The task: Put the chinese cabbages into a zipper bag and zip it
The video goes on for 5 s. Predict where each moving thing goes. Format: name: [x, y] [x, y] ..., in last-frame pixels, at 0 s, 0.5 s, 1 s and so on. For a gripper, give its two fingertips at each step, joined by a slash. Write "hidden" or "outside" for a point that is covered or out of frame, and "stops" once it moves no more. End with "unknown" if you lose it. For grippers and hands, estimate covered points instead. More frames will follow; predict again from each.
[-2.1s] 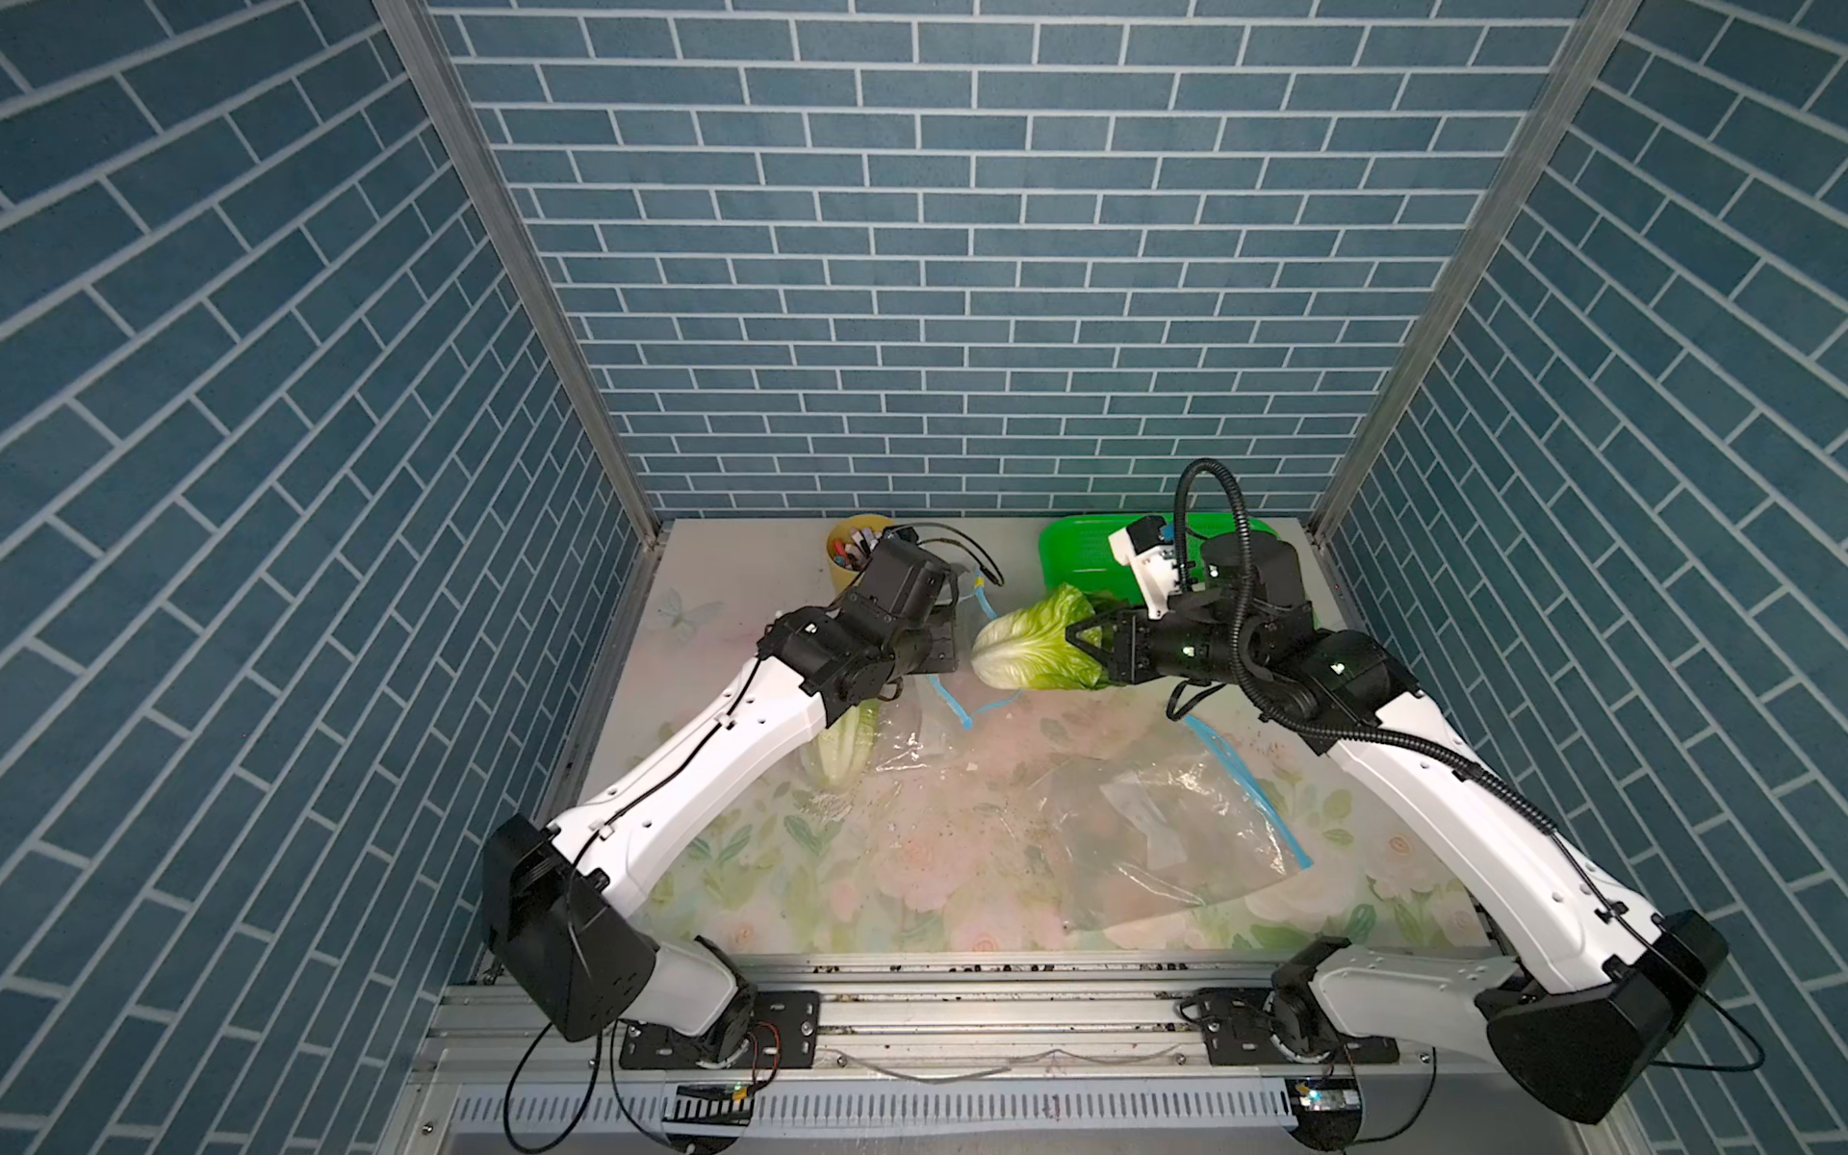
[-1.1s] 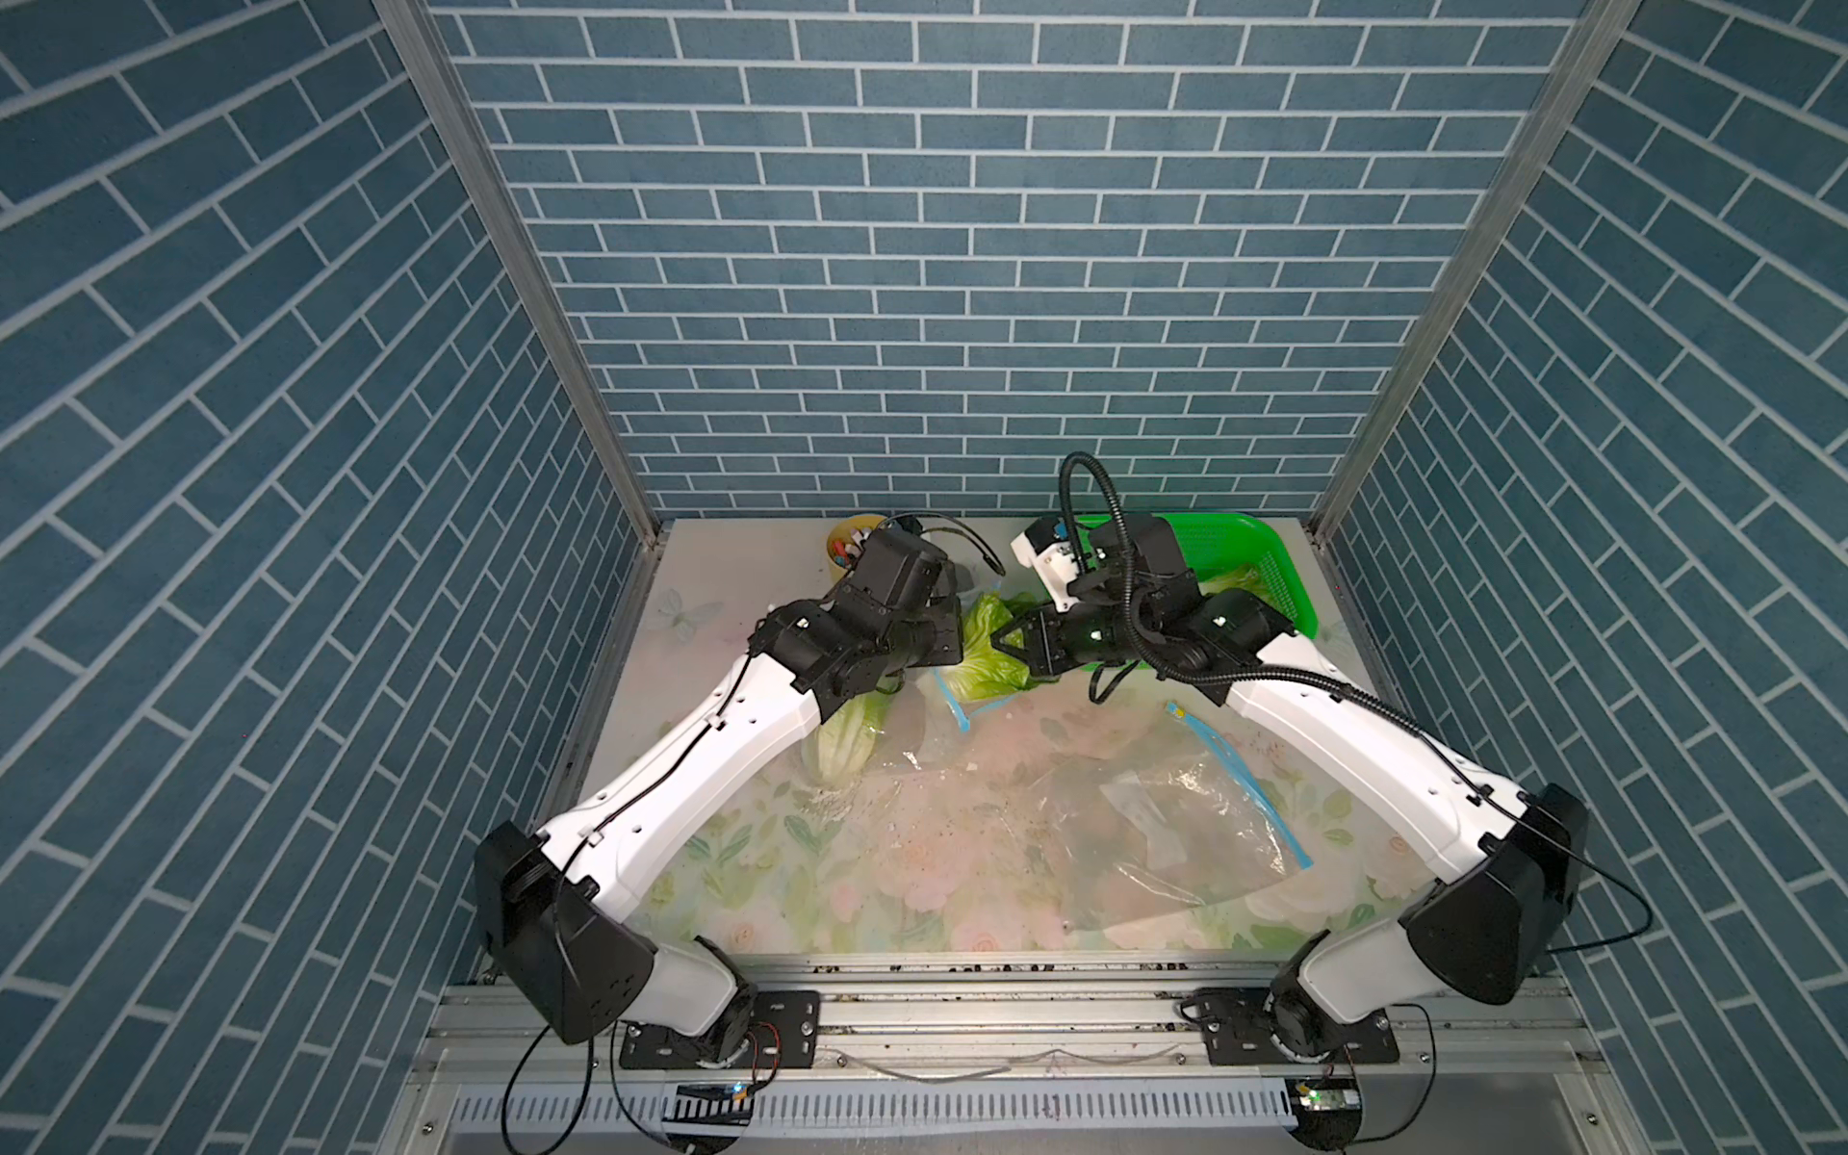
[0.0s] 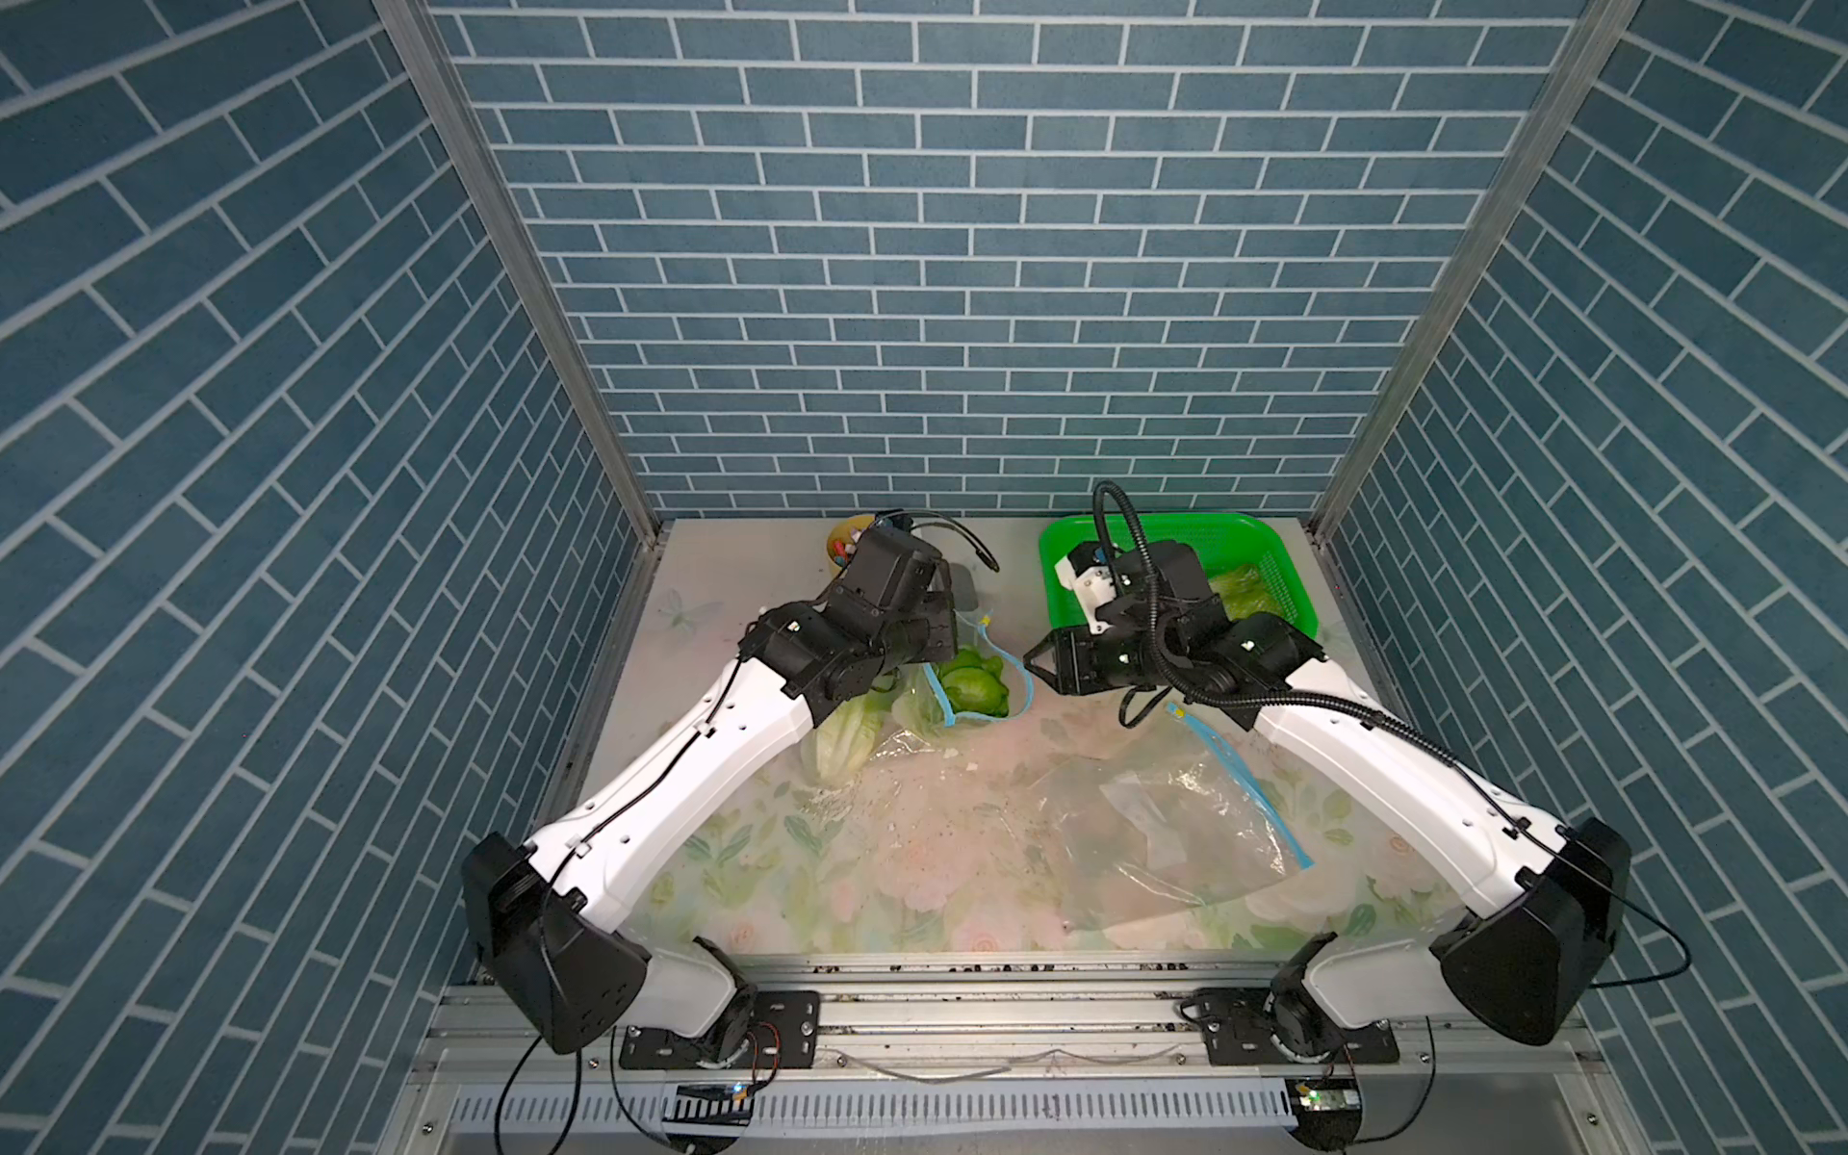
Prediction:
chinese cabbage: [947, 687] [941, 690] [938, 687] [944, 663] [950, 640] [947, 632] [944, 630] [943, 629] [941, 628] [939, 627] [946, 649]
chinese cabbage: [852, 728] [852, 728] [855, 728] [910, 714] [962, 702] [962, 702] [956, 699] [958, 698] [961, 697] [964, 696] [984, 726]
clear bag with blue zipper: [913, 705] [913, 704] [913, 702] [935, 681] [956, 661] [953, 658] [950, 656] [949, 650] [946, 641] [944, 633] [954, 662]
robot's left gripper: [937, 617]/[937, 617] [937, 619]/[937, 619] [936, 617]/[936, 617] [916, 581]/[916, 581] [921, 617]/[921, 617] [916, 607]/[916, 607] [916, 603]/[917, 603] [917, 603]/[917, 603] [917, 599]/[918, 598] [814, 573]/[850, 561] [753, 615]/[791, 609]
robot's right gripper: [1026, 660]/[1052, 657] [1009, 690]/[1026, 691] [1010, 674]/[1010, 674] [997, 546]/[997, 546] [964, 591]/[975, 589] [1008, 637]/[1039, 622] [962, 736]/[995, 708] [958, 698]/[976, 685] [968, 677]/[968, 676] [978, 603]/[978, 603] [977, 580]/[977, 580]

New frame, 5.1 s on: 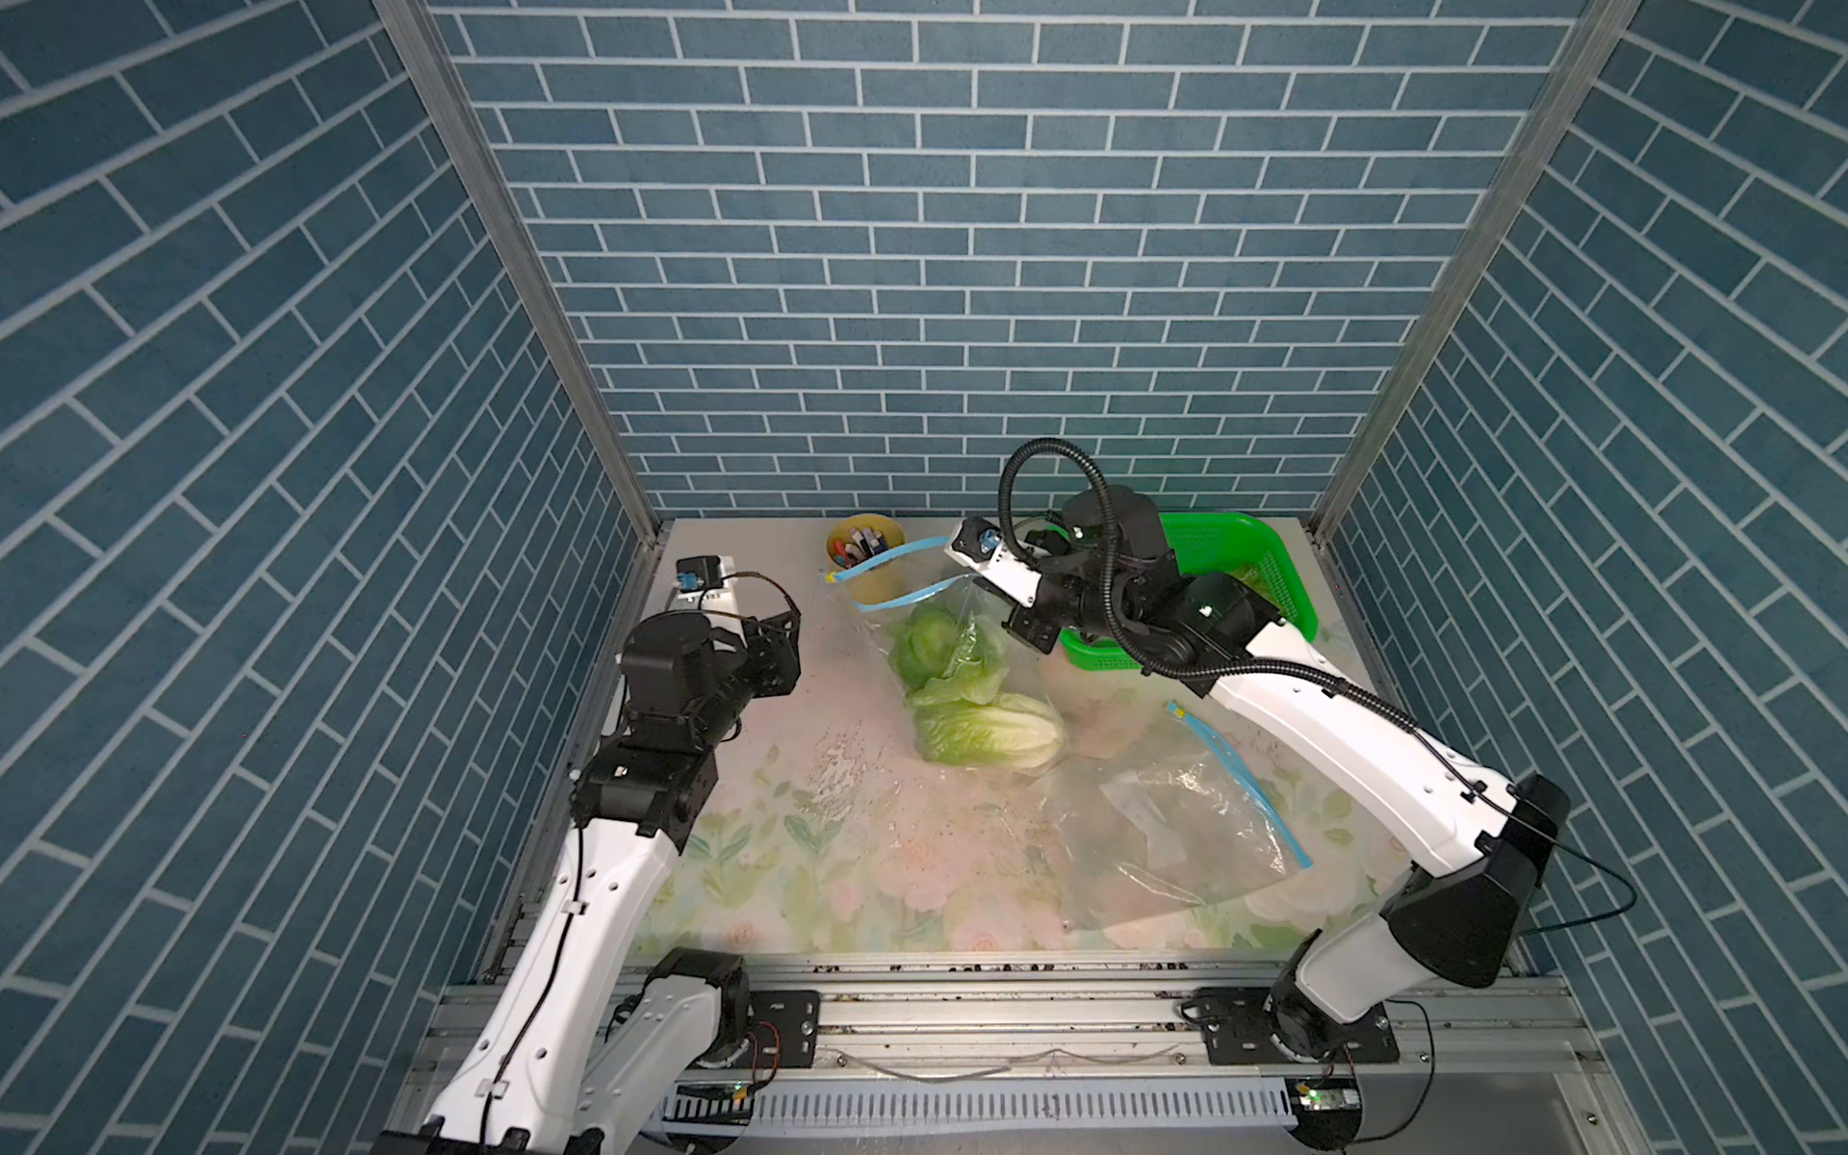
chinese cabbage: [988, 731] [999, 736] [999, 736] [999, 739] [999, 742] [967, 722] [950, 693] [938, 695] stops
robot's left gripper: [760, 620]/[798, 616] [800, 642]/[834, 647] [833, 638]/[861, 647] [861, 604]/[881, 615] [886, 606]/[889, 608] [873, 594]/[873, 594] [890, 615]/[890, 615] [900, 624]/[900, 624] stops
robot's right gripper: [979, 579]/[979, 579] [1010, 597]/[1010, 596] [1016, 596]/[1016, 595] [1018, 593]/[1018, 592] [1020, 591]/[1020, 591] [1030, 579]/[1030, 579] [1047, 605]/[1047, 604] [1039, 612]/[1055, 585] [953, 618]/[961, 588] [917, 611]/[922, 581] [905, 620]/[906, 599]

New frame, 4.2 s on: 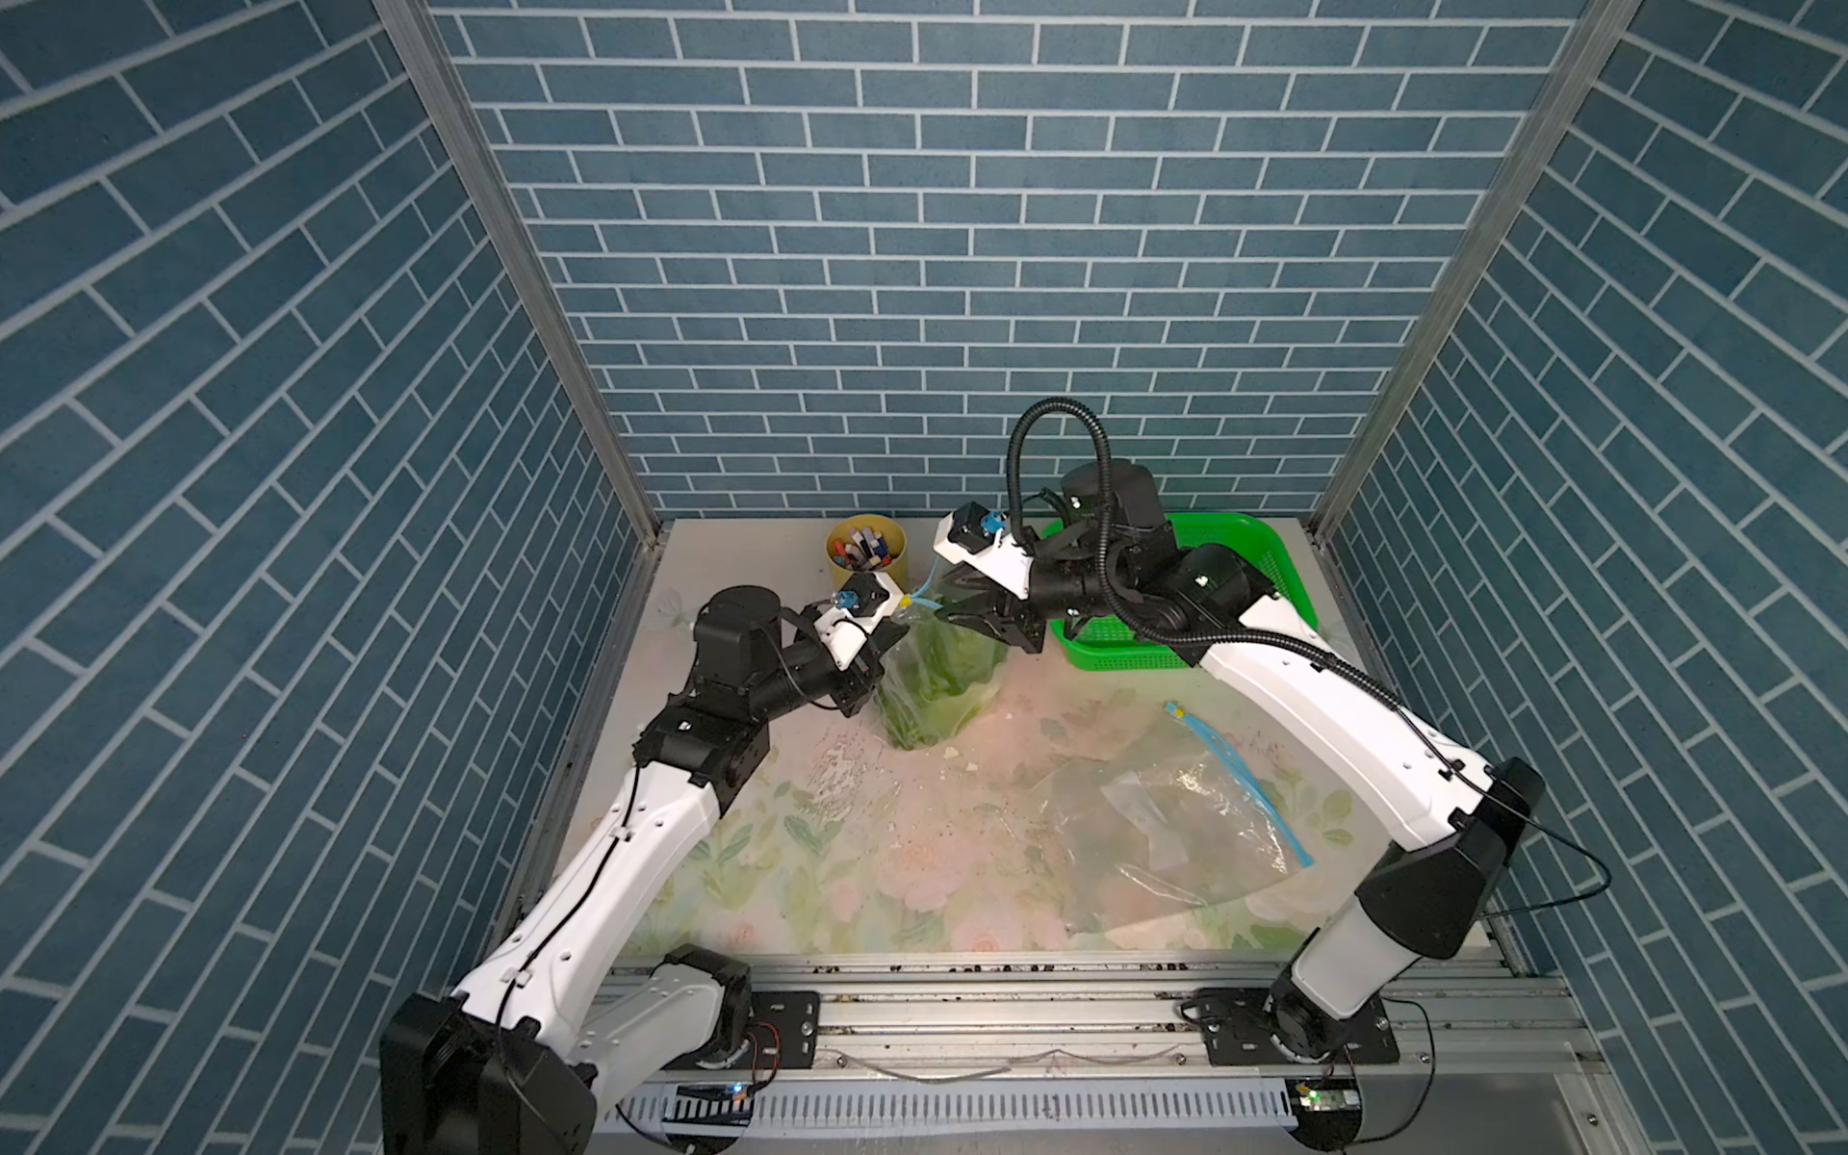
robot's right gripper: [937, 614]/[944, 585] [907, 610]/[910, 581] [906, 622]/[907, 607] [910, 627]/[911, 611] [903, 617]/[904, 606] [901, 621]/[901, 615] [908, 612]/[908, 606] [911, 614]/[912, 608] stops

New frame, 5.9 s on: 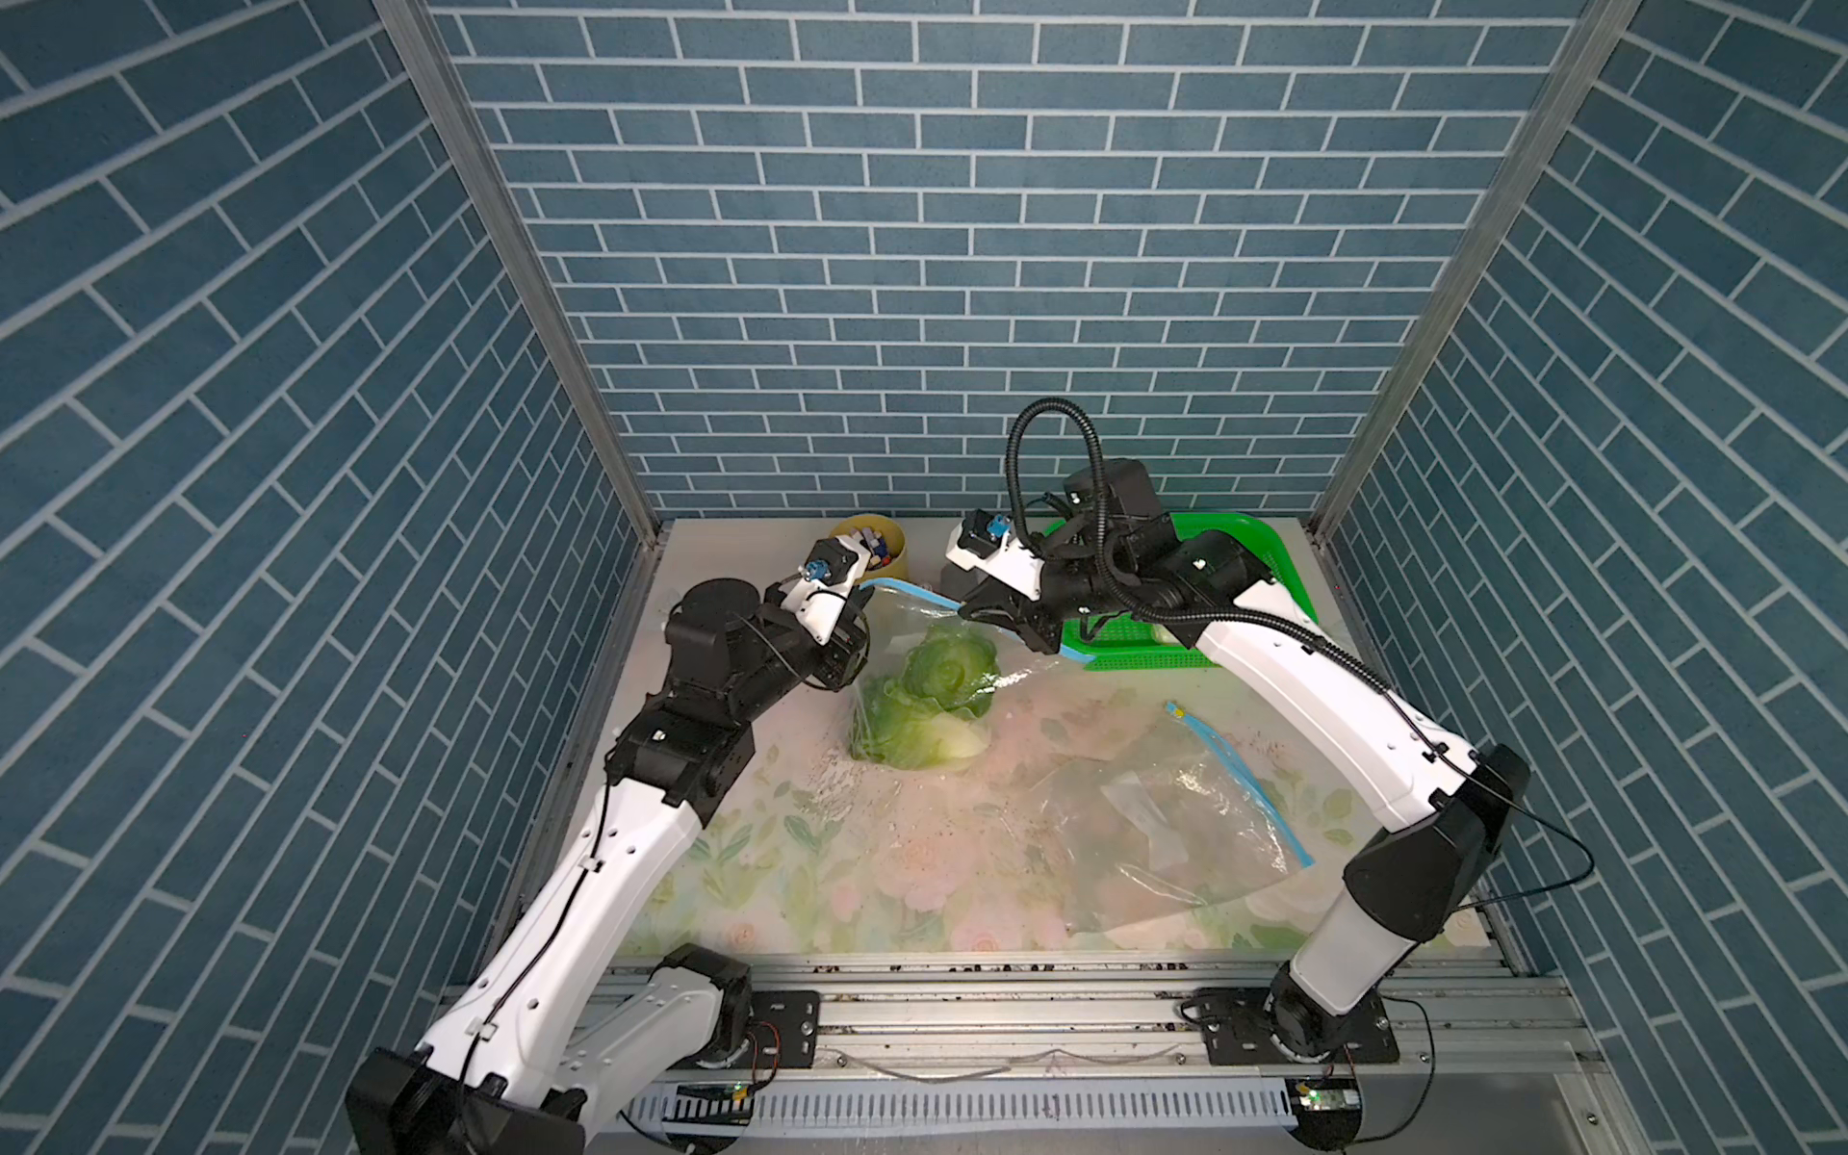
chinese cabbage: [950, 670] [933, 667] [912, 663] [902, 662] [904, 664] [891, 658] [848, 656] [786, 673] [725, 690] stops
chinese cabbage: [918, 731] [907, 731] [895, 723] [889, 723] [891, 725] [869, 719] [811, 720] [745, 744] [679, 768] stops
clear bag with blue zipper: [938, 679] [921, 676] [907, 671] [900, 671] [904, 673] [889, 669] [842, 673] [780, 694] [719, 716] stops
robot's left gripper: [869, 589]/[869, 589] [846, 582]/[846, 582] [825, 575]/[825, 575] [815, 577]/[815, 577] [820, 576]/[820, 576] [819, 574]/[820, 574] [763, 561]/[763, 561] [633, 548]/[633, 548] [801, 635]/[801, 635] [874, 685]/[875, 685] [813, 674]/[813, 674]
robot's right gripper: [964, 611]/[965, 606] [979, 620]/[980, 614] [996, 627]/[998, 622] [1012, 639]/[1014, 634] [1022, 642]/[1024, 637] [1018, 645]/[1032, 615] [1027, 597]/[1053, 571] [1027, 611]/[1055, 594] [1031, 629]/[1060, 614] [1039, 640]/[1069, 625] [1043, 638]/[1073, 623]

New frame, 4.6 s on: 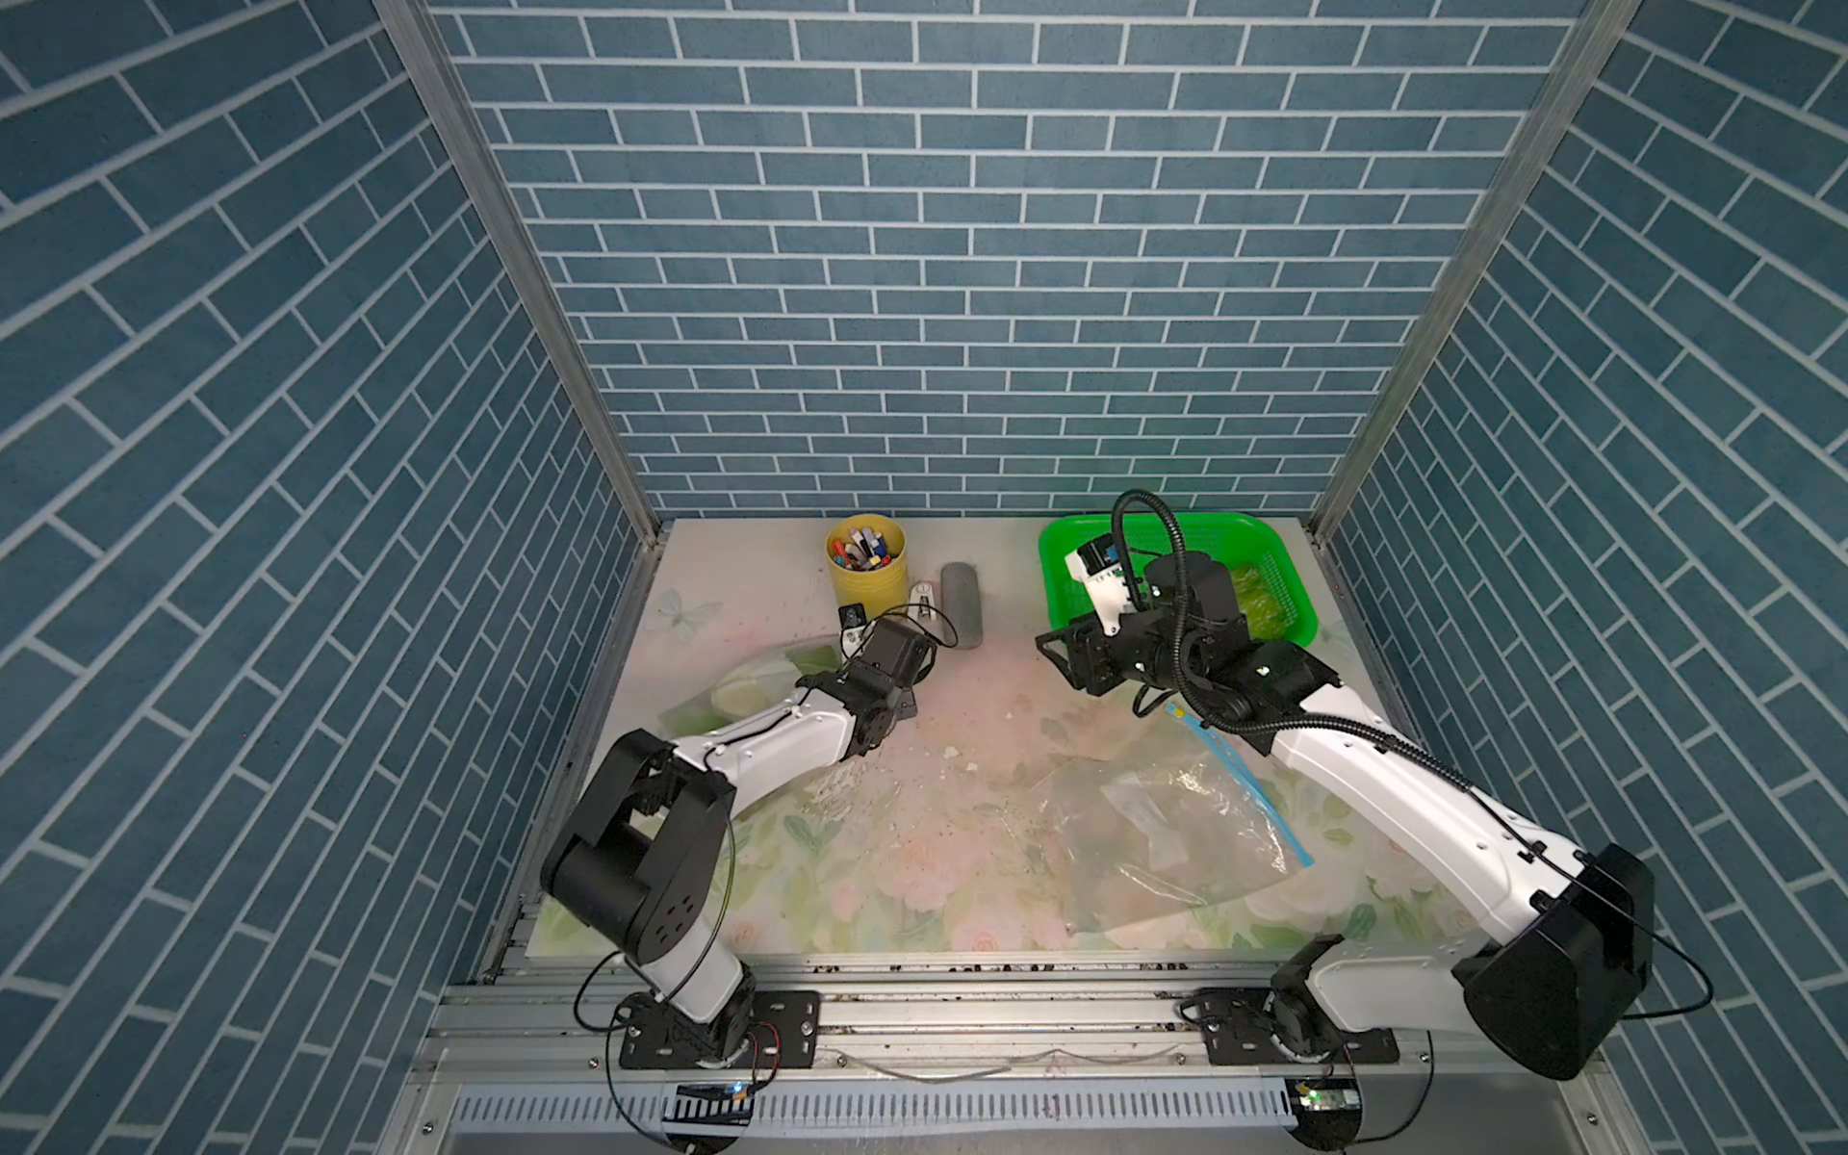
clear bag with blue zipper: [1169, 823] [1169, 823] [1169, 823] [1169, 823] [1169, 823] [1169, 823] [1118, 806] [1067, 789] [1008, 774] stops
robot's left gripper: [872, 688]/[872, 688] [799, 671]/[799, 671] [805, 671]/[829, 661] [854, 674]/[906, 662] [966, 754]/[1032, 759] [1035, 814]/[1099, 826] [1059, 816]/[1075, 819] [979, 775]/[992, 779] [876, 751]/[918, 760] [915, 766]/[960, 773] [920, 795]/[960, 801]
robot's right gripper: [1040, 640]/[1070, 625] [1043, 638]/[1074, 623] [1050, 640]/[1082, 628] [1086, 659]/[1131, 653] [1147, 699]/[1212, 706] [1161, 703]/[1226, 718] [1157, 701]/[1218, 718] [1149, 703]/[1208, 720] [1138, 705]/[1194, 721] [1129, 718]/[1178, 734] [1109, 733]/[1149, 747]

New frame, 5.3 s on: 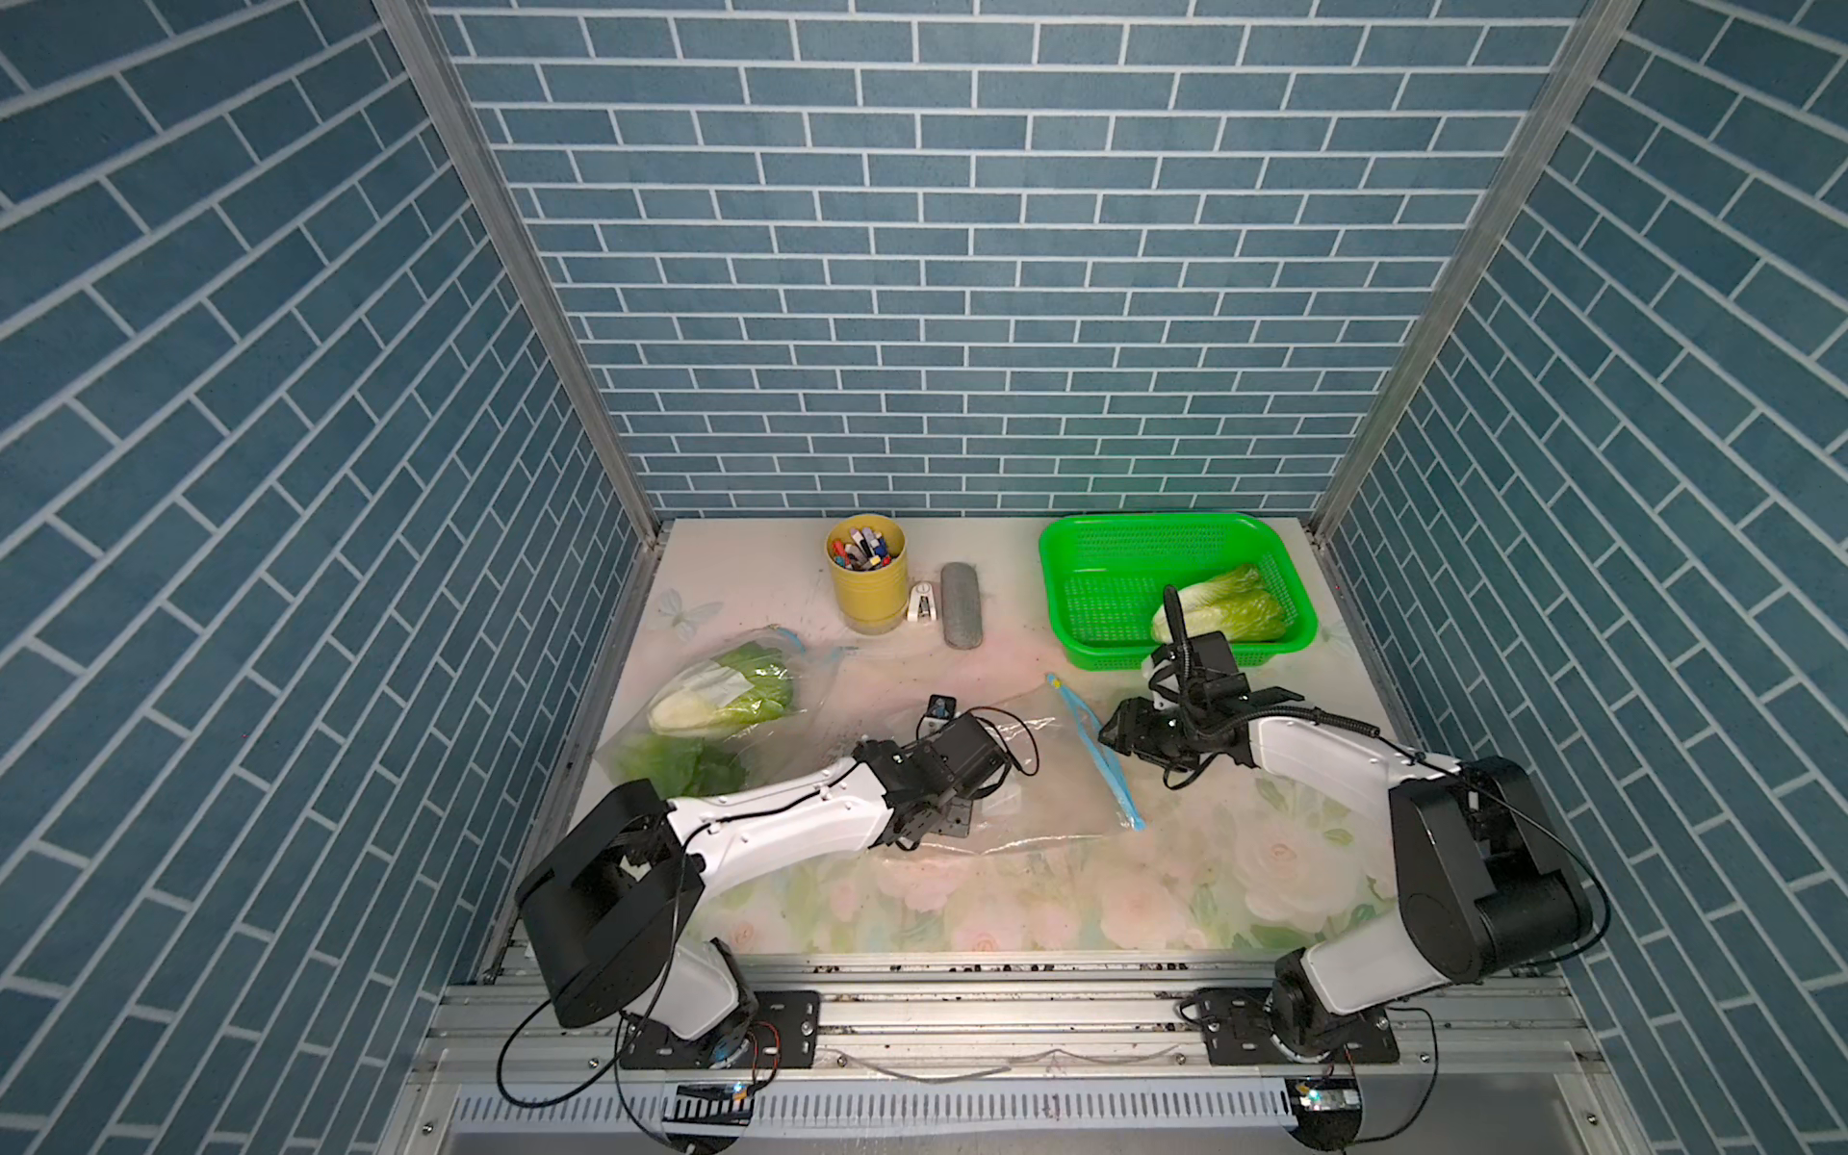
clear bag with blue zipper: [1005, 771] [999, 771] [996, 765] [994, 716] [976, 641] [976, 644] [974, 644] [968, 644] [954, 625] [947, 651] [958, 655]
robot's left gripper: [917, 795]/[956, 801] [917, 794]/[956, 800] [917, 793]/[956, 799] [909, 734]/[953, 737] [923, 637]/[977, 636] [1001, 623]/[1048, 625] [1011, 627]/[1037, 626] [1023, 624]/[1027, 624] [978, 592]/[978, 592] [978, 614]/[979, 614] [990, 615]/[991, 615]
robot's right gripper: [1102, 737]/[1133, 748] [1098, 749]/[1112, 754] [1099, 745]/[1099, 745] [1087, 670]/[1087, 670] [1056, 599]/[1056, 599] [1049, 596]/[1049, 596] [1045, 596]/[1045, 596] [1043, 597]/[1043, 597] [1050, 604]/[1050, 604] [1039, 637]/[1058, 638] [1044, 675]/[1079, 675]

